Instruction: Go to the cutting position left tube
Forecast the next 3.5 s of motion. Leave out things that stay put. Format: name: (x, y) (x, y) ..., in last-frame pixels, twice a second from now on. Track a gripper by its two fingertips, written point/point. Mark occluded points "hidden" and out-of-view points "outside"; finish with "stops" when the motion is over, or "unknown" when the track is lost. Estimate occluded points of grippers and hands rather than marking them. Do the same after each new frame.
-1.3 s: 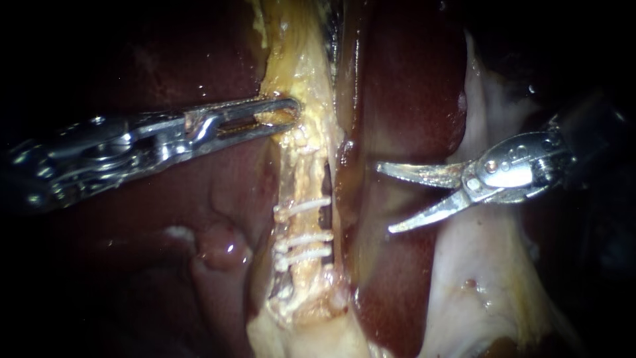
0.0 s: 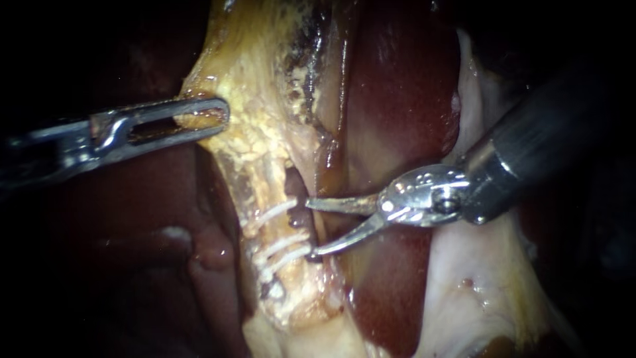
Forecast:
yellow gallbladder tissue with clipped tubes: (271, 129) (267, 128) (263, 128) (261, 127) (260, 126) (260, 124) stops
left gripper: (228, 105)/(226, 122) (223, 107)/(221, 124) (218, 108)/(216, 126) (215, 107)/(214, 125) (214, 105)/(213, 123) (215, 100)/(215, 118) (218, 95)/(217, 113) (220, 92)/(219, 108)
right gripper: (307, 203)/(312, 254) (297, 207)/(299, 253) (287, 210)/(286, 252) (277, 215)/(274, 255) (266, 222)/(263, 261) (248, 226)/(251, 263) (226, 230)/(238, 264) (210, 233)/(229, 265)

